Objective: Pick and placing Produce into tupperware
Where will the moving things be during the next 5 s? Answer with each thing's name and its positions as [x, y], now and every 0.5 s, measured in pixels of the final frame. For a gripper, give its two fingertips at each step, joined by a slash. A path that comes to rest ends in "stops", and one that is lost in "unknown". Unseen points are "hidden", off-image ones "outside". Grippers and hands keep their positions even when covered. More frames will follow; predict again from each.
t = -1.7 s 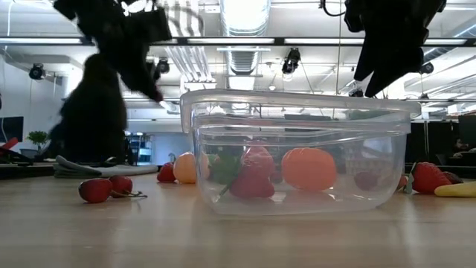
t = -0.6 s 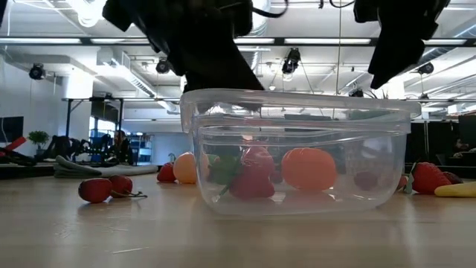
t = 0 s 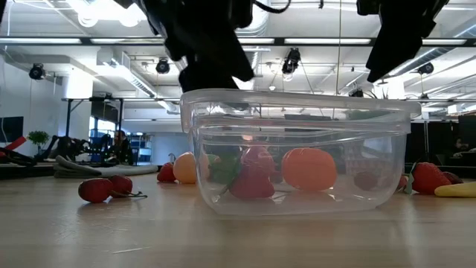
yellow toy banana: [460, 190] [460, 190] [460, 190] [460, 190] [460, 190] [460, 190] [460, 190] [460, 190] [459, 187] [457, 175] [440, 155]
robot's left gripper: [244, 103]/[248, 76] [168, 74]/[166, 60] [146, 77]/[142, 64] [140, 86]/[135, 74] stops
robot's right gripper: [368, 70]/[369, 81] [367, 70]/[368, 80] [415, 65]/[403, 88] outside/[475, 126] outside outside/[471, 176] outside/[452, 184] outside/[459, 191] outside/[463, 193] outside/[471, 195] [468, 134]/[459, 136]

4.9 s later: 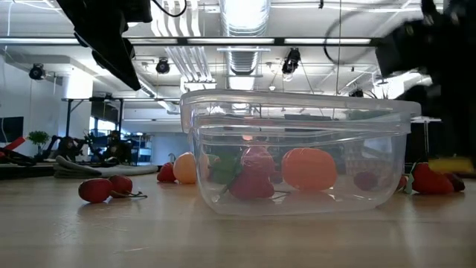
yellow toy banana: [456, 165] [376, 116] [296, 66] [277, 99] [274, 153] [271, 197] stops
red strawberry: [169, 173] [169, 173] [169, 173] [169, 173] [169, 173] [169, 173] [169, 173] [169, 173] [164, 172] [158, 172] [178, 147]
robot's left gripper: [140, 88]/[135, 77] [140, 87]/[136, 77] [143, 86]/[139, 77] [141, 87]/[137, 78] [141, 92]/[136, 84] [157, 120]/[151, 122] [165, 151]/[157, 154] [172, 174]/[164, 181] [173, 176]/[168, 181] [172, 176]/[168, 180] [165, 126]/[161, 124]
robot's right gripper: outside/[473, 168] [377, 47]/[373, 53] [298, 52]/[295, 59] [276, 59]/[270, 82] [327, 67]/[321, 80] [376, 70]/[375, 80] [397, 70]/[403, 81] [396, 74]/[403, 85] stops

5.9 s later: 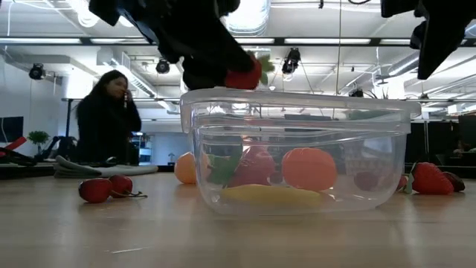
red strawberry: [245, 74] [274, 172] stops
dark purple cherry: [451, 182] [451, 182] [451, 182] [451, 182] [451, 182] [451, 182] [449, 182] [447, 169] [393, 84] [339, 58] [365, 183]
robot's left gripper: [252, 85]/[250, 70] [252, 99]/[257, 70] [188, 81]/[187, 60] [146, 88]/[142, 78] [137, 94]/[132, 84] [136, 96]/[131, 87] stops
robot's right gripper: [426, 67]/[422, 79] [440, 62]/[431, 73] [452, 96]/[437, 107] [459, 139]/[446, 146] [466, 179]/[452, 177] [466, 193]/[451, 188] [452, 191]/[445, 188] [442, 185]/[439, 184] [387, 89]/[385, 93] [326, 42]/[324, 52] [339, 94]/[333, 113]

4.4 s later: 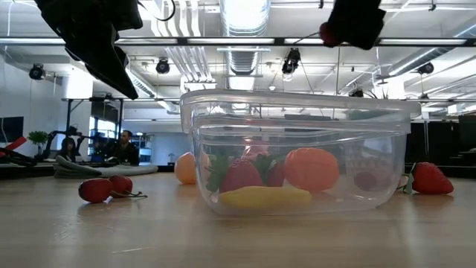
dark purple cherry: [333, 33] [360, 158] [363, 183] stops
red cherry with stem: [120, 186] [120, 186] [120, 186] [120, 186] [120, 186] [120, 186] [120, 186] [122, 186] [124, 185] [160, 147] [205, 98]
red cherry with stem: [96, 191] [96, 191] [96, 191] [96, 191] [96, 191] [94, 191] [86, 191] stops
robot's left gripper: [136, 96]/[131, 87] [136, 96]/[131, 88] [129, 98]/[117, 84] [134, 151]/[115, 140] [140, 166]/[120, 158] [138, 179]/[119, 180] [133, 182]/[121, 183] [126, 193]/[114, 196] [125, 193]/[117, 195] [158, 120]/[155, 118] [218, 70]/[216, 65]
robot's right gripper: [330, 34]/[328, 44] [348, 103]/[342, 117] [315, 57]/[315, 82] [313, 35]/[318, 51] [337, 55]/[340, 65] [336, 55]/[338, 64] [339, 60]/[341, 67] [345, 72]/[346, 77] [346, 74]/[347, 78] [346, 69]/[347, 74] [351, 57]/[351, 64]

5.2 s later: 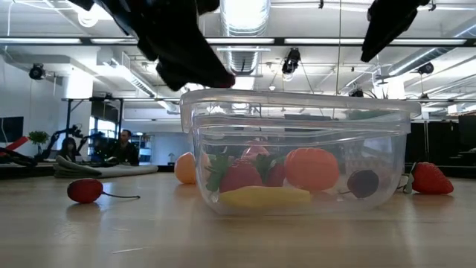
red cherry with stem: [222, 79] [232, 167] stops
large red strawberry: [430, 179] [430, 179] [430, 179] [430, 179] [430, 179] [426, 179] [425, 179] [423, 179] [384, 115] [334, 35] [310, 169]
robot's left gripper: [228, 88]/[228, 80] [230, 91]/[234, 71] [146, 109]/[138, 96] [121, 128]/[107, 119] [126, 129]/[113, 123] [132, 127]/[119, 123] [131, 127]/[119, 123] [131, 127]/[119, 124] [131, 127]/[119, 124] [139, 124]/[129, 121] [136, 125]/[126, 122]
robot's right gripper: [365, 52]/[363, 61] [389, 44]/[385, 53] [463, 90]/[448, 100] [465, 144]/[445, 147] [458, 173]/[431, 165] [421, 174]/[405, 169] [432, 193]/[413, 184] [428, 191]/[416, 186] [419, 152]/[410, 152] [331, 40]/[328, 53] [307, 48]/[306, 74]

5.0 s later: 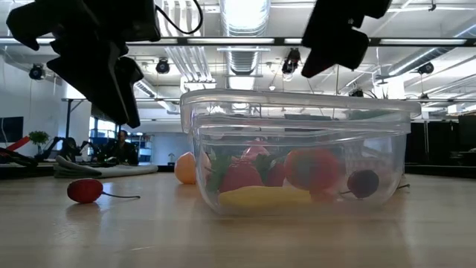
large red strawberry: [310, 169] [295, 174] stops
red cherry with stem: [86, 191] [86, 191] [86, 191] [86, 191] [86, 191] [86, 191] [87, 190] [115, 166] [185, 109] [238, 108] [255, 159]
robot's left gripper: [136, 125]/[126, 122] [97, 111]/[63, 88] [95, 150]/[55, 140] [107, 161]/[79, 159] [103, 180]/[73, 184] [103, 196]/[74, 204] [97, 198]/[83, 202] [116, 153]/[107, 152] [226, 40]/[225, 33] [244, 92]/[250, 76] [218, 78]/[222, 53]
robot's right gripper: [307, 48]/[306, 74] [321, 53]/[325, 76] [342, 76]/[342, 89] [347, 80]/[346, 90] [347, 81]/[345, 91] [348, 82]/[346, 92] [348, 84]/[347, 93] [347, 66]/[345, 78] [368, 42]/[371, 54] [403, 72]/[404, 82] [397, 86]/[392, 96]

